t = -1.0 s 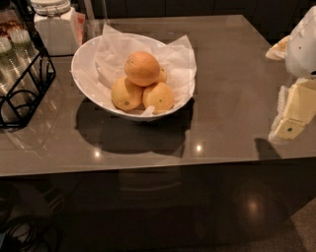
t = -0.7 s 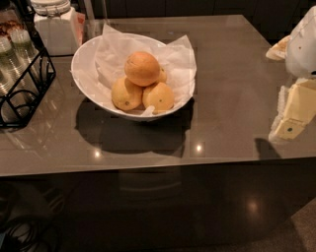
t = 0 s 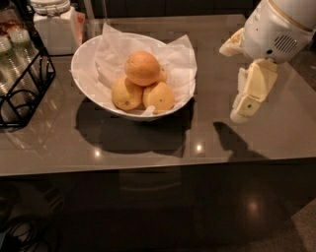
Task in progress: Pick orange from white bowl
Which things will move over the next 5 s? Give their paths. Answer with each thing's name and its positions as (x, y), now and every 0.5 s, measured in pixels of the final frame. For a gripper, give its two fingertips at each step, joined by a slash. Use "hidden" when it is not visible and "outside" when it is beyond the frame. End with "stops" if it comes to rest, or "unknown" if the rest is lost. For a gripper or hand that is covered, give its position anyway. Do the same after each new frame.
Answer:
white gripper with cream fingers: (222, 51)/(236, 119) (180, 43)/(200, 101) (166, 43)/(187, 99) (154, 45)/(174, 99) (132, 51)/(155, 100) (125, 49)/(147, 97) (124, 51)/(143, 95) (125, 55)/(139, 92) (126, 59)/(133, 85) (126, 60)/(132, 85) (126, 55)/(137, 79)

